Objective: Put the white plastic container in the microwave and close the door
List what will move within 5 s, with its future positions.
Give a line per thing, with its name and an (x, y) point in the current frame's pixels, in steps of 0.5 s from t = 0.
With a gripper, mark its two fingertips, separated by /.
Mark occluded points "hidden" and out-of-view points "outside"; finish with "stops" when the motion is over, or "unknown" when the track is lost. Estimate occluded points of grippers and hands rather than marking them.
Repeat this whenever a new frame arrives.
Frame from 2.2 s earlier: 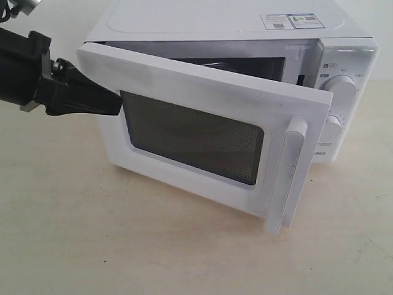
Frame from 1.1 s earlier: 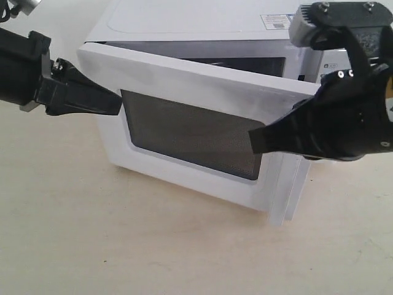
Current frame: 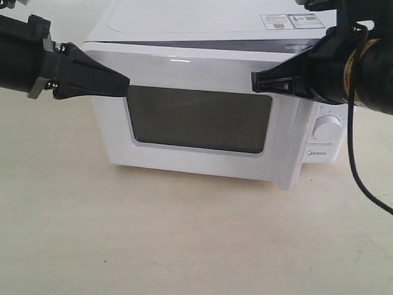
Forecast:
white microwave door: (207, 114) (206, 111) (204, 107) (203, 104) stops
robot's left gripper: (131, 88)/(132, 88) (131, 82)/(133, 82) (131, 82)/(133, 82) (132, 82)/(133, 83) (133, 89)/(134, 89) (107, 51)/(108, 51) (78, 80)/(78, 81) (77, 76)/(77, 77) outside outside outside
robot's right gripper: (299, 67)/(299, 67) (293, 58)/(293, 58) (280, 56)/(280, 56) (299, 51)/(299, 51) outside outside stops

